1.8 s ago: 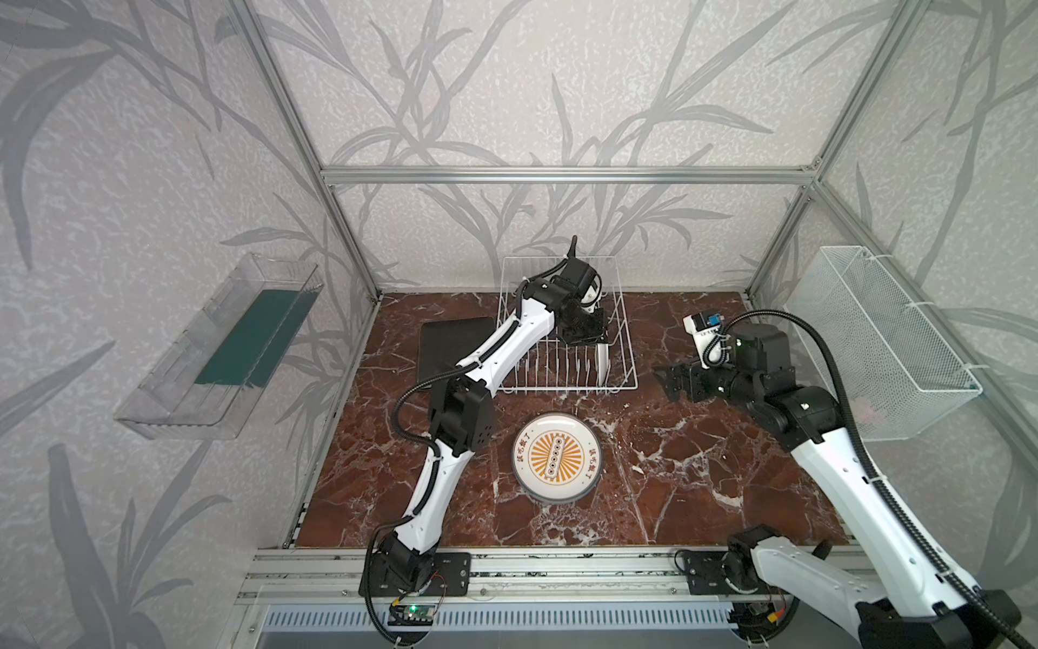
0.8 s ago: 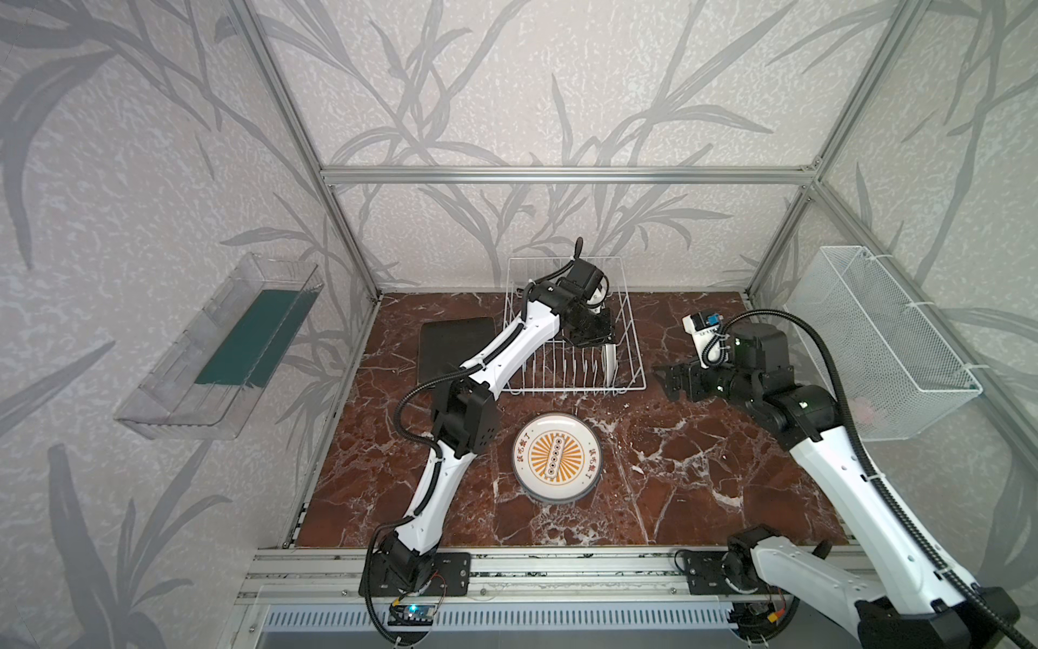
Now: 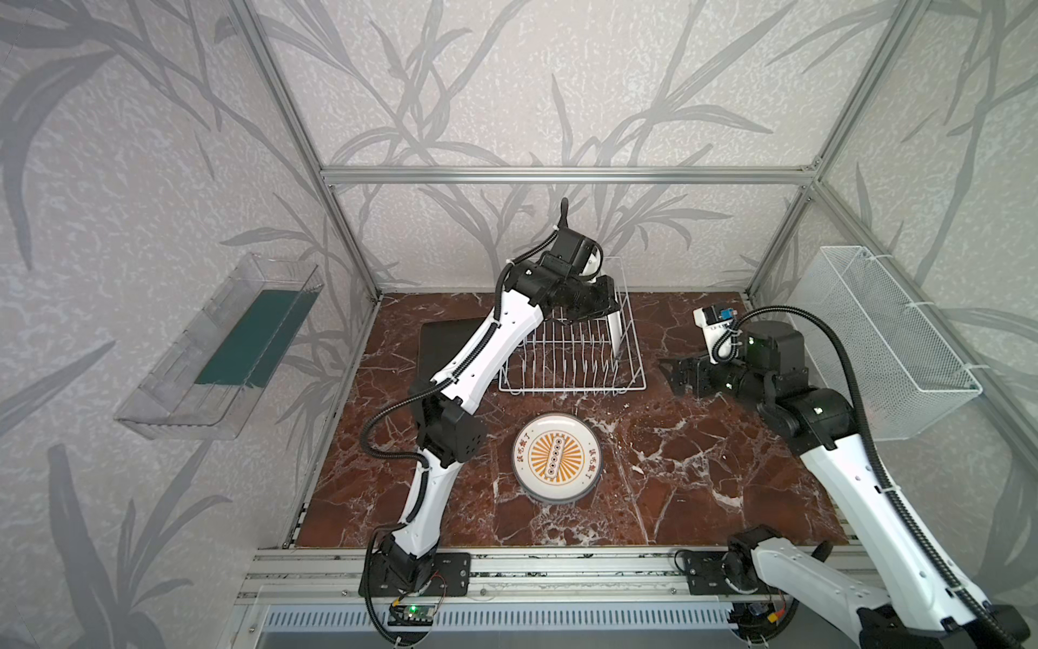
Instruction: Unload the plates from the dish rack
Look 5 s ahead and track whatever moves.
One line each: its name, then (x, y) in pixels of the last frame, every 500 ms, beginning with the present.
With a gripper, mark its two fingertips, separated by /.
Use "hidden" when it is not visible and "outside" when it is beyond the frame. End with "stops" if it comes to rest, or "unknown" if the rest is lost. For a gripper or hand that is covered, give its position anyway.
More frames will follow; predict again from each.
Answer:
white plate with orange sunburst: (615, 321) (589, 289) (570, 322) (579, 337) (587, 347) (589, 347) (589, 346) (612, 353) (603, 412) (586, 461) (571, 458)
robot's left gripper: (617, 309)/(619, 308) (594, 301)/(596, 302) (561, 349)/(562, 351) (557, 366)/(557, 368) (567, 372)/(566, 374) (569, 373)/(569, 375) (573, 364)/(571, 379) (542, 327)/(567, 375) (502, 379)/(533, 422) (494, 428)/(523, 466) (492, 427)/(521, 464)
robot's right gripper: (659, 361)/(699, 349) (670, 345)/(709, 343) (653, 327)/(679, 337) (637, 323)/(656, 338) (618, 335)/(634, 350) (615, 344)/(621, 350) (621, 346)/(622, 348) (647, 350)/(648, 352) (633, 415)/(634, 416) (616, 451)/(619, 452) (600, 451)/(603, 452)

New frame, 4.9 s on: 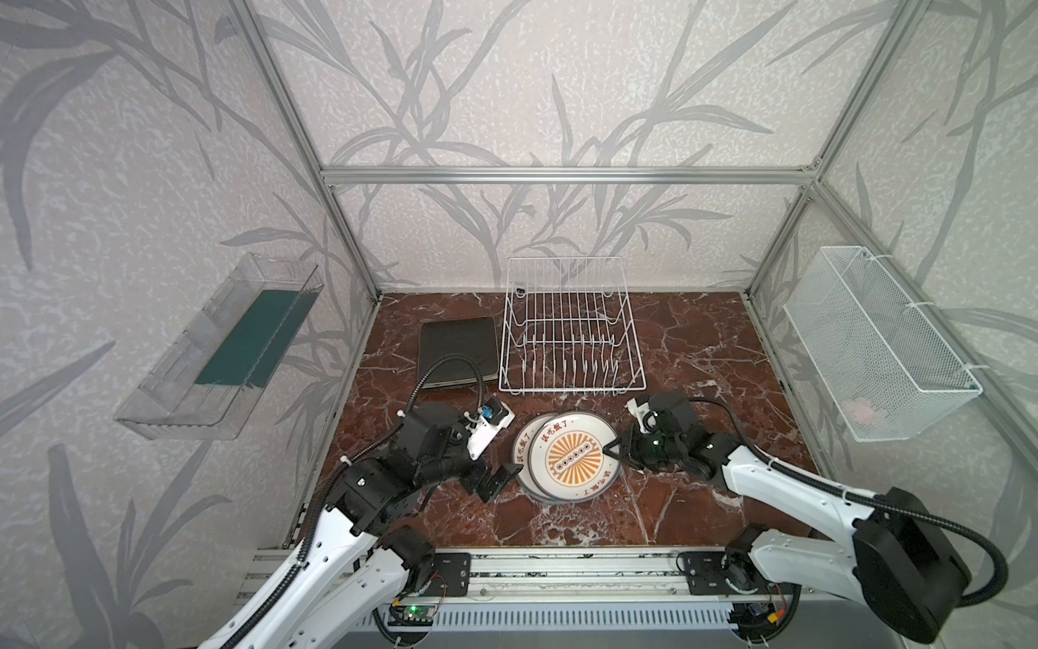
robot's left gripper: (492, 430)/(521, 467) (491, 425)/(521, 460) (493, 422)/(523, 457) (496, 421)/(526, 455) (497, 419)/(527, 453) (498, 413)/(530, 445) (451, 340)/(500, 361) (402, 380)/(449, 381) (375, 411)/(419, 396) (371, 410)/(412, 392) (376, 396)/(416, 379)
robot's right gripper: (603, 451)/(606, 452) (594, 450)/(598, 453) (591, 449)/(604, 457) (587, 451)/(605, 461) (580, 443)/(605, 455) (579, 442)/(614, 452) (626, 393)/(666, 375) (689, 382)/(737, 384) (691, 390)/(736, 394) (684, 383)/(727, 386) (672, 386)/(712, 385)

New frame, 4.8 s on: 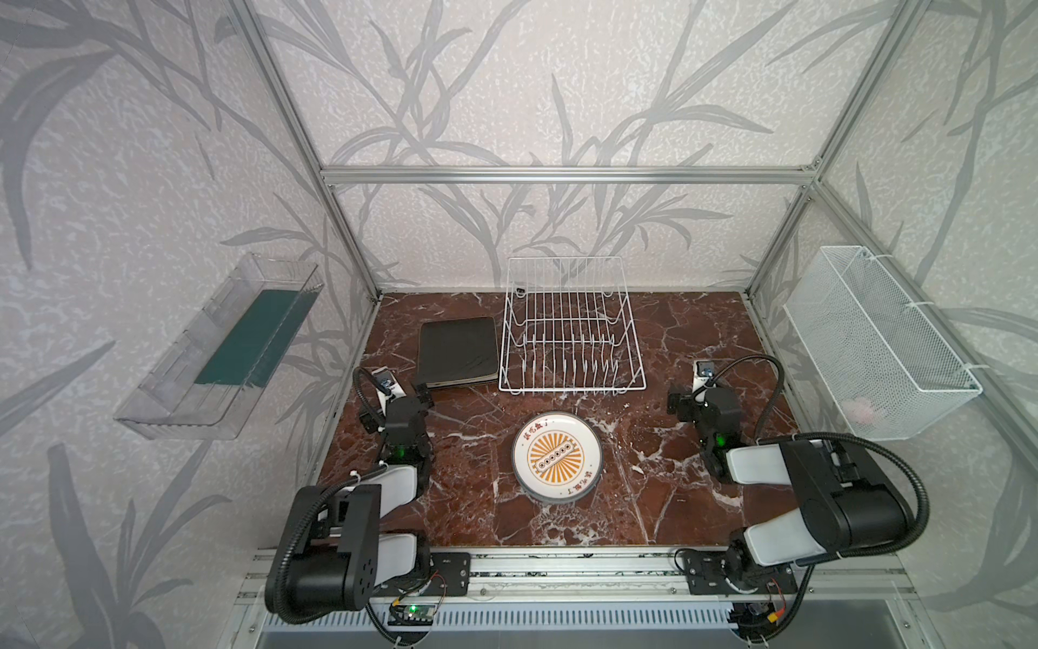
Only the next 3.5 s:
robot's left gripper: (366, 400)/(407, 381) (394, 391)/(433, 380) (398, 383)/(437, 374) (398, 383)/(438, 374) (399, 383)/(438, 374) (399, 382)/(439, 374) stops

